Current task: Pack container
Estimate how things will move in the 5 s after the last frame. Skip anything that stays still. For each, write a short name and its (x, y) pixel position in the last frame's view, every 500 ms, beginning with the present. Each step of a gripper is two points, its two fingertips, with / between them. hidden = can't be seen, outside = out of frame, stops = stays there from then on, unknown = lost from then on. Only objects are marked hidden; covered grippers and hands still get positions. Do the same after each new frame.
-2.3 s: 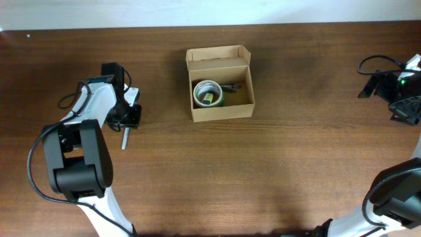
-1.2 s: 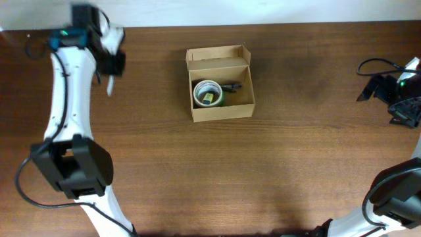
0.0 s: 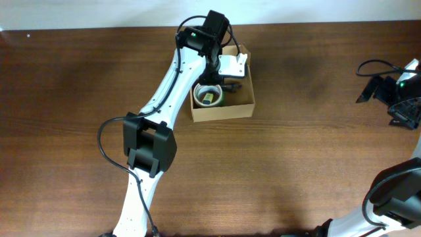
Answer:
green tape roll: (208, 94) (208, 93) (209, 90) (209, 87) (209, 87) (209, 87) (209, 87) (208, 87) (206, 87) (203, 87) (202, 88)
small yellow and black item: (208, 99) (208, 98) (209, 95) (210, 92) (210, 92) (210, 92) (210, 92) (209, 92) (205, 92) (202, 92) (200, 92)
robot's left gripper: (218, 76)/(218, 77) (219, 74)/(219, 75) (217, 64)/(221, 86) (207, 26)/(223, 54) (77, 29)/(77, 29) (111, 65)/(111, 65) (138, 79)/(138, 79) (142, 79)/(142, 79) (147, 73)/(147, 73) (174, 70)/(174, 70) (185, 74)/(185, 74)
robot's right gripper: (358, 102)/(388, 122) (358, 102)/(388, 122) (358, 102)/(388, 122) (359, 99)/(389, 119) (348, 87)/(348, 87) (266, 101)/(266, 101) (259, 99)/(260, 99) (259, 89)/(259, 89) (252, 91)/(252, 91) (260, 85)/(260, 85) (265, 72)/(265, 72)

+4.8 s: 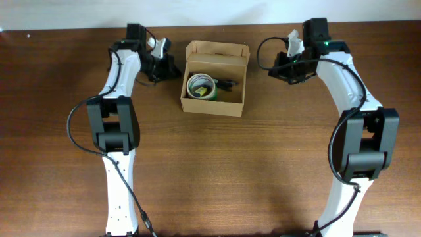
cardboard box: (214, 78) (214, 78) (214, 75) (213, 68) (213, 70) (211, 81) (209, 92) stops
robot's left gripper: (182, 75)/(182, 75) (187, 69)/(187, 69) (190, 56)/(190, 56) (194, 36)/(194, 36) (193, 41)/(193, 41) (186, 34)/(186, 34) (183, 61)/(183, 61) (182, 76)/(182, 76) (183, 92)/(183, 92) (182, 85)/(182, 85) (129, 45)/(133, 46)
robot's right gripper: (269, 73)/(270, 73) (251, 80)/(252, 80) (245, 60)/(245, 60) (243, 55)/(243, 55) (242, 52)/(242, 53) (235, 46)/(235, 46) (234, 81)/(234, 81) (233, 97)/(233, 97) (233, 106)/(233, 106) (253, 90)/(253, 90) (311, 47)/(311, 47)

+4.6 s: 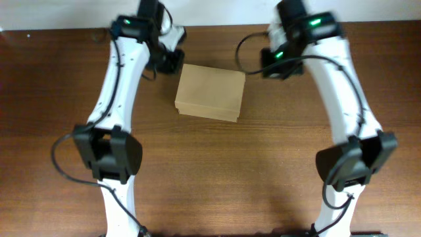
robot's left gripper: (178, 72)/(178, 72) (121, 48)/(125, 49) (88, 103)/(108, 105) (91, 143)/(131, 144) (99, 146)/(136, 148) (101, 147)/(138, 150) (101, 148)/(138, 150) (101, 148)/(138, 150) (101, 148)/(138, 150) (101, 148)/(138, 150) (82, 126)/(125, 123)
robot's right gripper: (264, 77)/(265, 77) (320, 49)/(320, 49) (365, 150)/(365, 150) (362, 169)/(415, 177) (360, 162)/(413, 170) (360, 162)/(412, 170) (346, 149)/(390, 160) (301, 161)/(334, 164) (298, 163)/(329, 164) stops

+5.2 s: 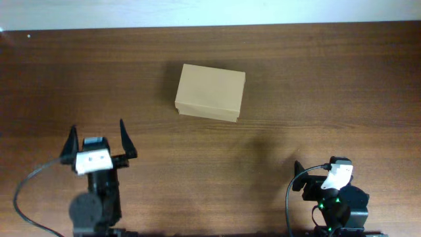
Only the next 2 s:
robot's left gripper: (75, 127)/(119, 120) (81, 144)/(122, 135) (93, 151)/(131, 144) stops

